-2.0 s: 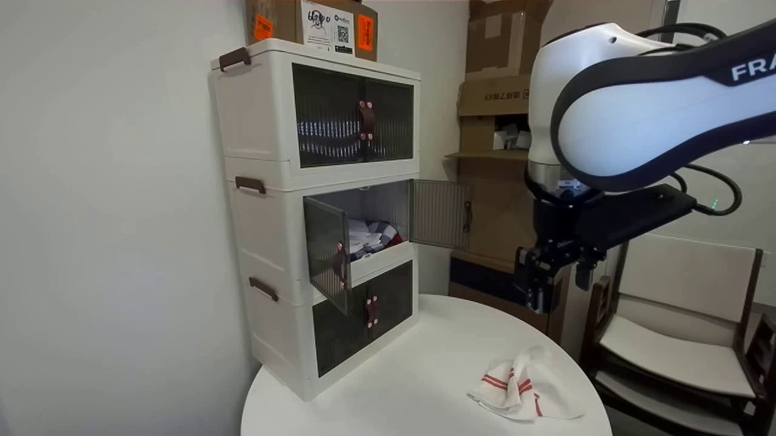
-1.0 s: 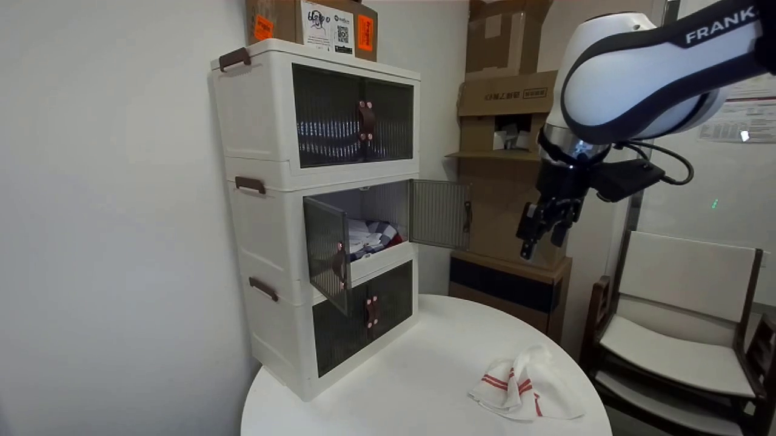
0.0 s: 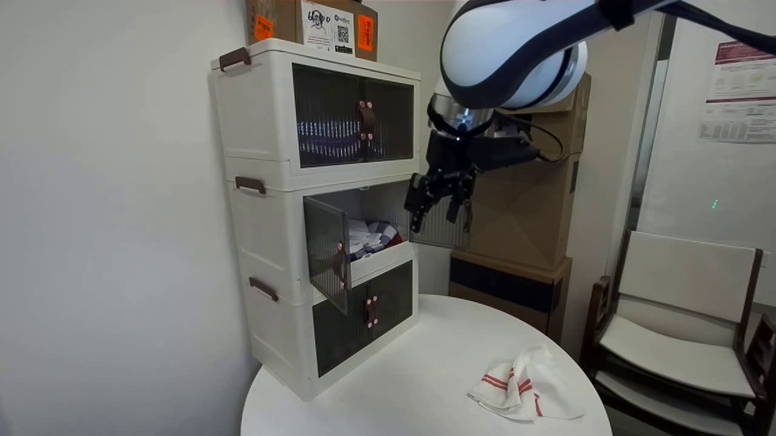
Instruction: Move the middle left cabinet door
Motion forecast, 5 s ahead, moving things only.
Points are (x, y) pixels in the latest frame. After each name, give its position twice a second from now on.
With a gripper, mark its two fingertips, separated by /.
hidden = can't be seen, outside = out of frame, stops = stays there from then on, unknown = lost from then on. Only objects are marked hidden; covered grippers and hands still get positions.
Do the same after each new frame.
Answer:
translucent ribbed cabinet door with brown handle: (327, 251) (328, 251) (329, 251) (333, 250) (341, 247) (348, 239) (346, 235) (342, 233) stops
gripper: (450, 220)/(417, 232) (410, 215)/(370, 225) (378, 205)/(336, 215) (380, 218)/(343, 234) (381, 212)/(345, 228) (395, 198)/(361, 213) (416, 179)/(384, 193) (416, 207)/(381, 213) (408, 227)/(376, 232) (412, 233)/(385, 245) (398, 230)/(371, 242)

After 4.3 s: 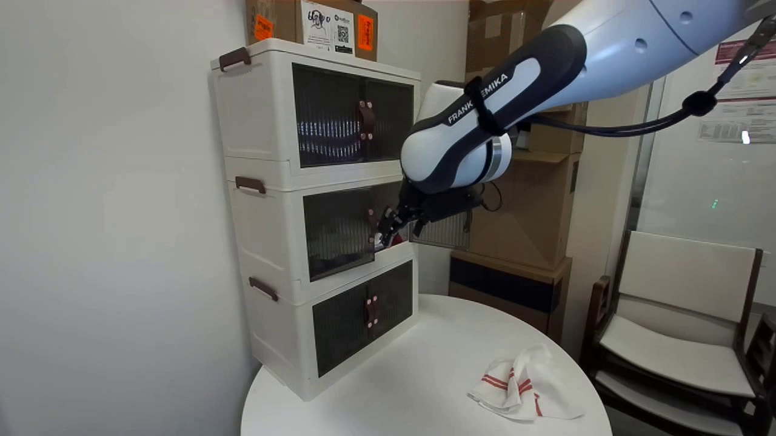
gripper: (415, 234)/(387, 245) (403, 230)/(376, 243) (385, 226)/(357, 237) (378, 226)/(349, 236) (401, 241)/(373, 252) (409, 239)/(380, 250) (398, 251)/(371, 265) (370, 247)/(342, 260) (357, 249)/(330, 263) (359, 249)/(332, 263) (390, 256)/(363, 270)

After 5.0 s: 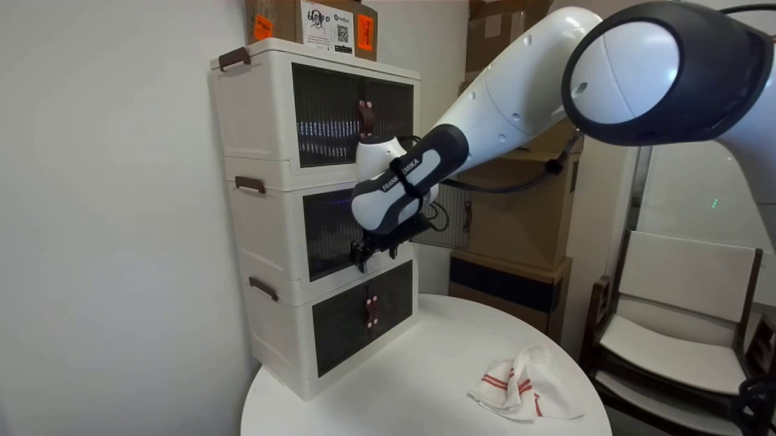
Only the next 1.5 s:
gripper: (390, 256)/(363, 270) (447, 256)/(419, 269) (499, 239)/(472, 252) (516, 234)/(490, 246)

